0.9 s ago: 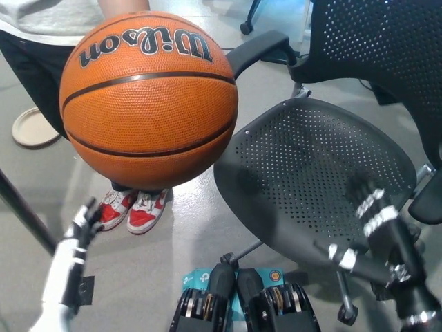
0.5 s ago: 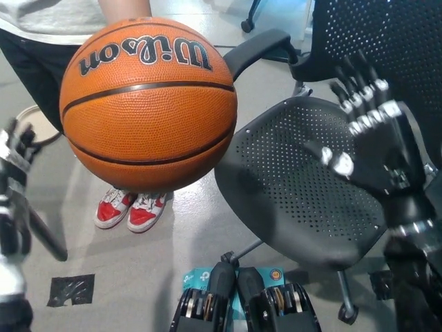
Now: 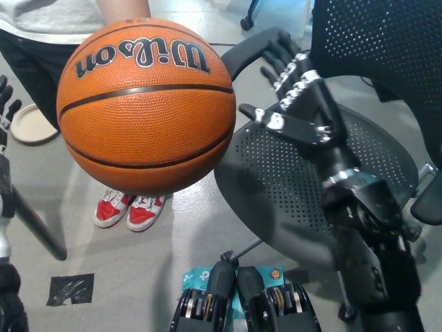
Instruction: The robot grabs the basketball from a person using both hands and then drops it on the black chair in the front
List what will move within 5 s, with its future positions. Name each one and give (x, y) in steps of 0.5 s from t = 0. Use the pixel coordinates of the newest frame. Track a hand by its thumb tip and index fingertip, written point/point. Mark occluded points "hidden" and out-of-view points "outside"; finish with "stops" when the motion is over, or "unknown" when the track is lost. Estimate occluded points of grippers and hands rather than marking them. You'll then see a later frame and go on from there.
orange basketball: (146, 107) (142, 104) (144, 100) (161, 96) (167, 106) (181, 106) (195, 88) (219, 53) (267, 5) (318, 36) (345, 58)
left robot hand: (1, 124)/(3, 77) (3, 130)/(5, 66) (18, 108)/(36, 62) (49, 96)/(59, 54) (74, 90)/(71, 46) (120, 93)/(100, 53) (138, 72)/(116, 32) (160, 38)/(132, 11) (203, 0)/(171, 0) (273, 0)/(253, 0) (313, 4)/(295, 4)
right robot hand: (240, 108)/(262, 68) (232, 101)/(244, 77) (235, 92)/(233, 69) (246, 82)/(242, 54) (254, 95)/(247, 73) (258, 97)/(266, 65) (273, 81)/(283, 49) (303, 46)/(314, 25) (357, 0)/(366, 0) (392, 3)/(401, 1) (415, 20)/(415, 6)
person's hand: outside outside outside outside outside outside outside (107, 105)/(122, 126) (65, 79)/(84, 98) stops

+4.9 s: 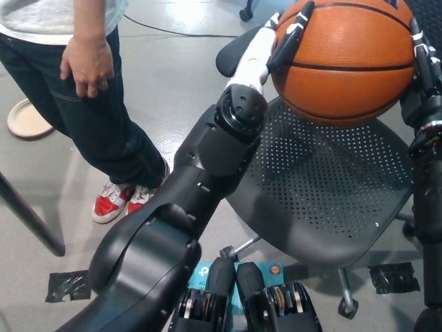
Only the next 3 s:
orange basketball: (343, 57) (353, 64) (353, 73) (330, 105) (356, 155) (347, 137) (328, 114)
left robot hand: (311, 3)/(293, 3) (325, 12)/(307, 9) (340, 16)/(320, 11) (344, 5)/(320, 0) (302, 10)/(278, 0) (249, 71)/(241, 42) (205, 142)/(210, 105)
right robot hand: (414, 19)/(413, 6) (427, 31)/(429, 12) (436, 33)/(441, 14) (430, 0)/(441, 0) outside outside (413, 173)/(418, 130)
person's hand: (64, 78)/(81, 96) (66, 77)/(83, 95) (69, 75)/(86, 93) (72, 69)/(89, 88) (71, 70)/(88, 89) (68, 74)/(84, 93) (66, 76)/(82, 95)

